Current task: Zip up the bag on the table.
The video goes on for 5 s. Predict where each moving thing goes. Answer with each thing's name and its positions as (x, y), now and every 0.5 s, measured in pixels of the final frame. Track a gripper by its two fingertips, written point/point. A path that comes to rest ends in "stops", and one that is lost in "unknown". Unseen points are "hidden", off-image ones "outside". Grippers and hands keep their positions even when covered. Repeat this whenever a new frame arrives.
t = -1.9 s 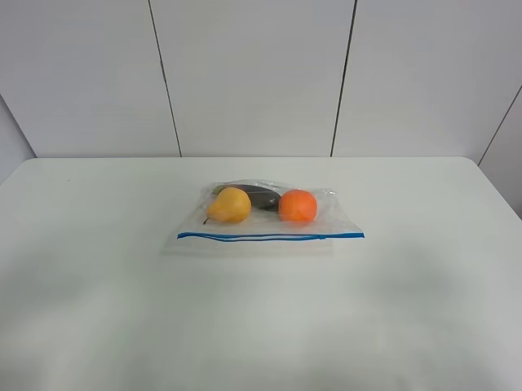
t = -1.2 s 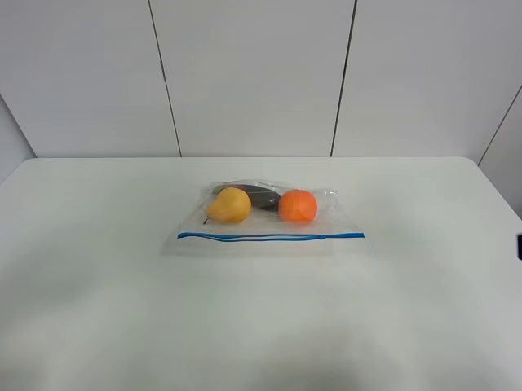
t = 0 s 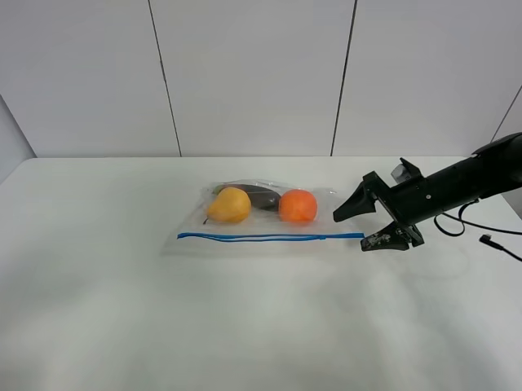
clear zip bag with blue zipper holding produce: (270, 212) (270, 211) (270, 211) (270, 211) (268, 210) (268, 210) (251, 207) (239, 205) stops
right gripper: (334, 218)/(361, 246) (332, 216)/(354, 242) (331, 215)/(347, 237) (333, 219)/(346, 237) (336, 223)/(342, 233) (337, 225)/(341, 231) (314, 219)/(317, 225) (296, 216)/(298, 220) (293, 214)/(294, 219) (296, 213)/(298, 218) (296, 213)/(299, 218)

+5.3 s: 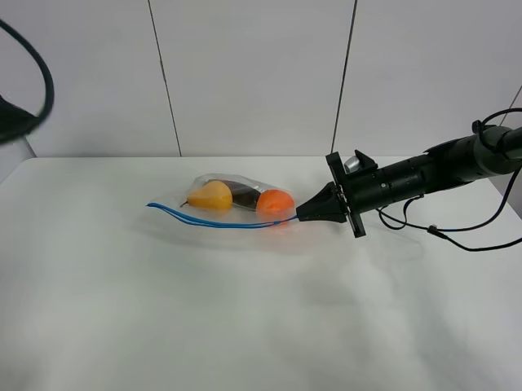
left gripper: (40, 120)/(0, 72) (139, 147)/(104, 106) (235, 212)/(215, 177) (283, 238)/(264, 206) (283, 235)/(270, 211) (281, 229)/(273, 216) (278, 224)/(275, 220) (277, 223)/(275, 221) (275, 224)/(274, 221) (257, 209)/(255, 207) (222, 193)/(220, 190)

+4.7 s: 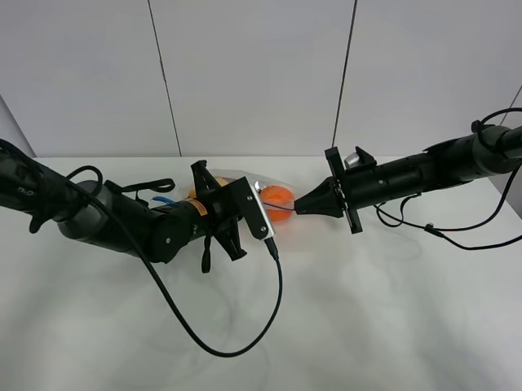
left gripper: (247, 201)/(245, 199) (208, 188)/(206, 185) (180, 182)/(179, 180) (174, 183)/(172, 180) (157, 191)/(148, 176) (136, 198)/(113, 185) (131, 204)/(86, 207) (107, 211)/(50, 216) (49, 252)/(7, 257) outside outside

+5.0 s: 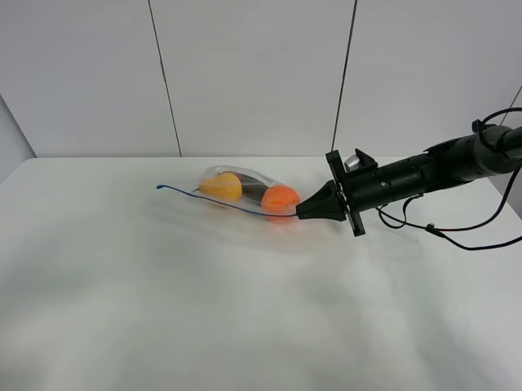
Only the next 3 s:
right gripper: (295, 209)/(298, 215) (316, 200)/(341, 211) (354, 194)/(398, 201) (403, 211)/(454, 210) (452, 281)/(503, 281) outside outside

